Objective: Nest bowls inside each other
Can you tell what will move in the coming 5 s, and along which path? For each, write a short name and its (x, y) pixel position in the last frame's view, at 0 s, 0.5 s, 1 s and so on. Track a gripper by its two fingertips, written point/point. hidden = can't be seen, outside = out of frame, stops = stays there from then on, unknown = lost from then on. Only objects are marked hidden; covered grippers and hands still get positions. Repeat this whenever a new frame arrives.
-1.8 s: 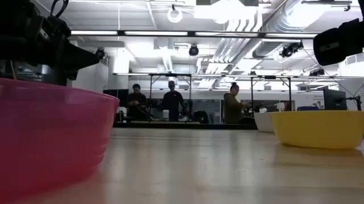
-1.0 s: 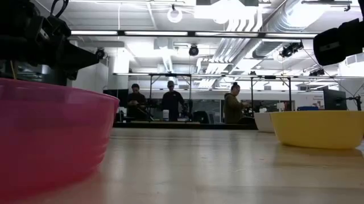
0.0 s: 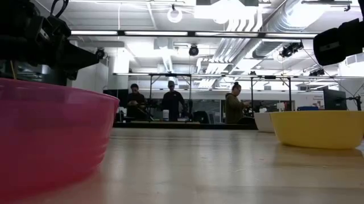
robot's left gripper: (98, 62)/(97, 59) (98, 62)/(97, 59) (100, 63)/(98, 61) (107, 56)/(107, 54) (103, 56)/(102, 54) (83, 35)/(78, 31) (36, 36)/(27, 30) outside outside outside outside

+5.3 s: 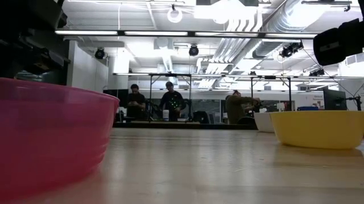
robot's left gripper: outside outside outside outside outside outside outside outside outside outside (89, 79)/(89, 79)

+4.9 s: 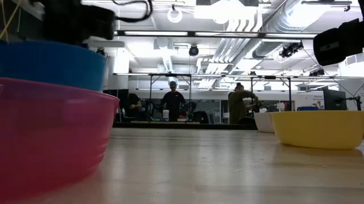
blue bowl: (50, 70) (130, 79) (179, 82) (189, 86) (191, 85) (192, 83) (190, 85) stops
robot's left gripper: (77, 78)/(77, 78) (127, 81)/(127, 81) (172, 82)/(172, 82) (174, 83)/(174, 83) (175, 83)/(175, 83) (175, 83)/(175, 83) (173, 85)/(173, 85) (174, 85)/(174, 85) (175, 84)/(175, 84) (174, 84)/(174, 84) (170, 85)/(170, 85)
robot's right gripper: outside/(348, 25) outside/(348, 25) outside/(348, 25) outside/(348, 26) outside/(348, 26) outside/(346, 23) (312, 23)/(302, 31) (288, 20)/(280, 26) (259, 32)/(252, 36) (242, 48)/(234, 50) (224, 48)/(217, 48)

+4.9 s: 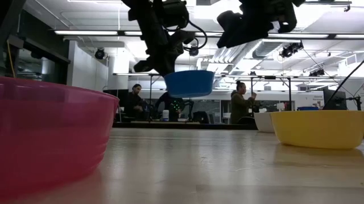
blue bowl: (189, 84) (187, 84) (185, 84) (181, 84) (178, 83) (178, 81) (178, 80) (180, 79) (181, 74) (179, 71) (182, 67)
robot's left gripper: (172, 84)/(172, 84) (169, 85)/(169, 85) (169, 85)/(169, 85) (170, 84)/(170, 84) (170, 82)/(170, 82) (172, 81)/(172, 81) (172, 81)/(172, 81) (174, 80)/(174, 80) (175, 76)/(175, 76) (175, 70)/(175, 70) (179, 67)/(179, 67)
robot's right gripper: (226, 46)/(219, 47) (216, 52)/(209, 50) (217, 47)/(210, 45) (222, 50)/(213, 48) (221, 63)/(212, 61) (215, 60)/(206, 57) (213, 58)/(204, 55) (213, 57)/(204, 55) (211, 55)/(203, 53) (210, 53)/(202, 51) (209, 51)/(201, 50)

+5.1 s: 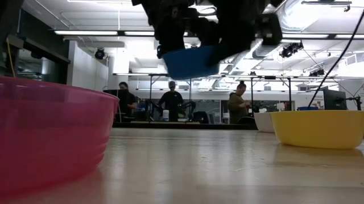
blue bowl: (191, 63) (185, 69) (183, 72) (182, 72) (181, 71) (181, 69) (181, 68) (181, 66) (182, 60) (185, 58) (192, 62)
robot's left gripper: (186, 61)/(186, 61) (177, 74)/(177, 74) (178, 73)/(178, 73) (177, 74)/(177, 74) (176, 74)/(176, 74) (177, 72)/(177, 72) (177, 72)/(177, 72) (177, 71)/(177, 71) (177, 72)/(178, 70) (187, 70)/(187, 67) (188, 71)/(188, 69)
robot's right gripper: (208, 65)/(199, 64) (205, 67)/(196, 65) (206, 67)/(197, 66) (211, 71)/(202, 69) (208, 65)/(199, 62) (211, 63)/(201, 60) (211, 63)/(202, 60) (212, 63)/(202, 60) (206, 61)/(206, 61) (207, 61)/(207, 61) (214, 64)/(214, 64)

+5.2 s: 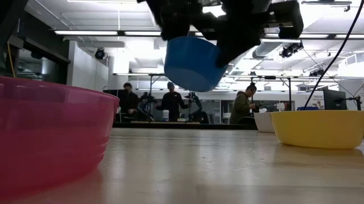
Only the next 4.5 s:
blue bowl: (195, 64) (225, 88) (238, 75) (252, 70) (263, 80) (272, 89) (281, 105) hidden hidden hidden
robot's left gripper: (192, 62)/(192, 60) (179, 62)/(179, 60) (169, 67)/(169, 67) stops
robot's right gripper: (219, 64)/(219, 64) (240, 86)/(240, 86) (243, 63)/(243, 63) (259, 70)/(259, 70) (265, 77)/(265, 77) (275, 92)/(275, 92) (280, 106)/(280, 106) (279, 112)/(279, 112) (281, 117)/(281, 117) (279, 117)/(279, 117)

